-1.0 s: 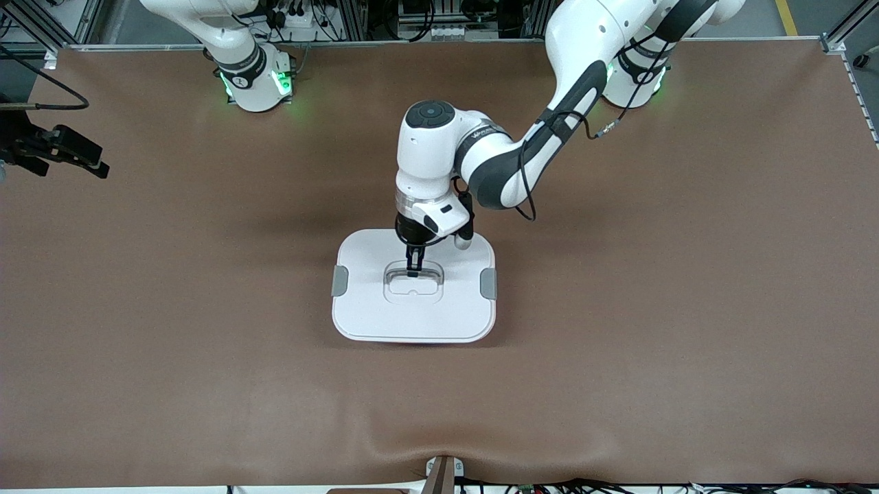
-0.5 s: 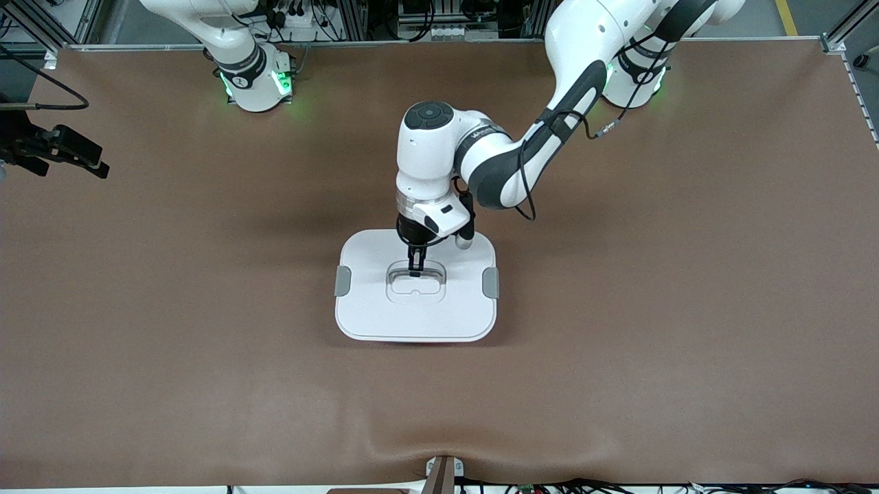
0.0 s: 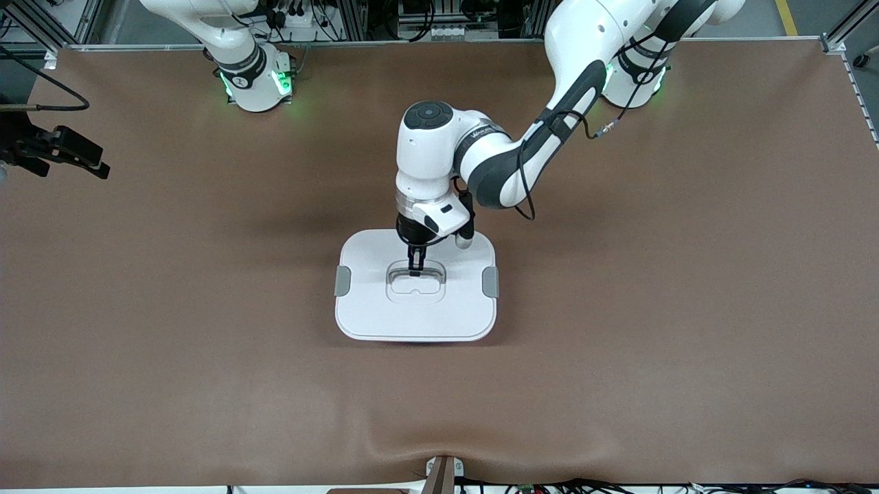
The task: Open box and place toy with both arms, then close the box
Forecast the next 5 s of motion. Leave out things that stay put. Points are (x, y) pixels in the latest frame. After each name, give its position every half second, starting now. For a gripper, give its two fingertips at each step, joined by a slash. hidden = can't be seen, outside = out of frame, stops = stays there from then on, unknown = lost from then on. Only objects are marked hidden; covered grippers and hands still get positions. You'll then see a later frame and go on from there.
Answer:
robot's left gripper: (413, 274)/(414, 272) (414, 274)/(414, 272) (414, 274)/(414, 272) (414, 274)/(414, 272) (415, 282)/(416, 266) (419, 287)/(421, 254) (421, 276)/(424, 243) (438, 262)/(447, 225) (494, 258)/(507, 216) (554, 244)/(576, 202) (638, 231)/(673, 195)

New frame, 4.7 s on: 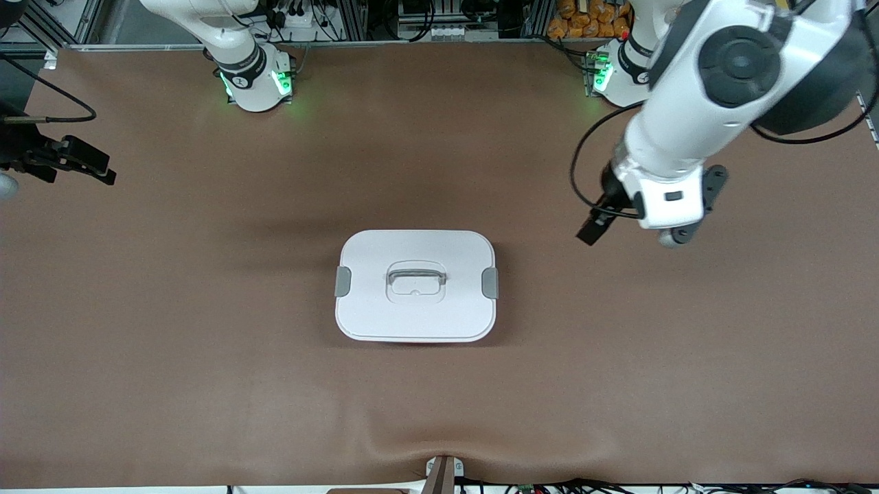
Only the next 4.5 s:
robot's left gripper: (585, 235)/(612, 195) (663, 227)/(703, 197) (711, 213)/(761, 197) (727, 197)/(782, 189) (731, 190)/(788, 182) (742, 165)/(802, 159) (733, 146)/(791, 141) (731, 147)/(790, 143) stops

